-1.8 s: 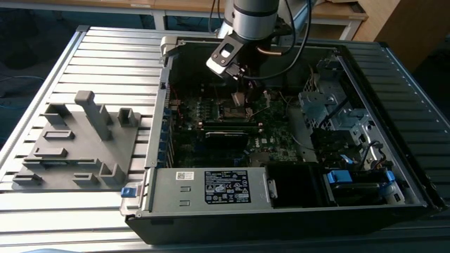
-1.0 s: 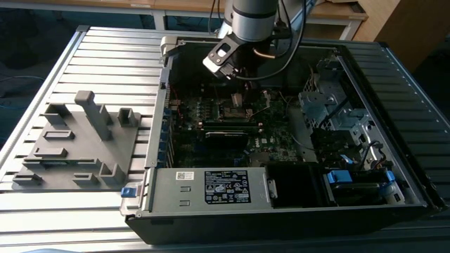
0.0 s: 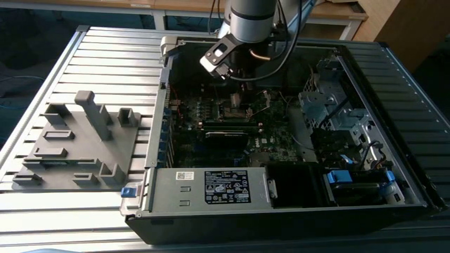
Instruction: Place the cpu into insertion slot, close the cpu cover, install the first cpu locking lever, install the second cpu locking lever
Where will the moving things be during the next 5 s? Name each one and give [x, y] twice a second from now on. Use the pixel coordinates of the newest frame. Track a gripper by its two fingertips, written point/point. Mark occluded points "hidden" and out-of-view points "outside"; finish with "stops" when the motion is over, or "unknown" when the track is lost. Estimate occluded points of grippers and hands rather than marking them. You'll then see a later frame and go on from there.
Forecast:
gripper: [244, 110]/[242, 97] [243, 109]/[241, 96] [242, 109]/[240, 96] [241, 112]/[240, 98] [240, 113]/[238, 99] [239, 114]/[237, 101] [238, 115]/[236, 102] stops

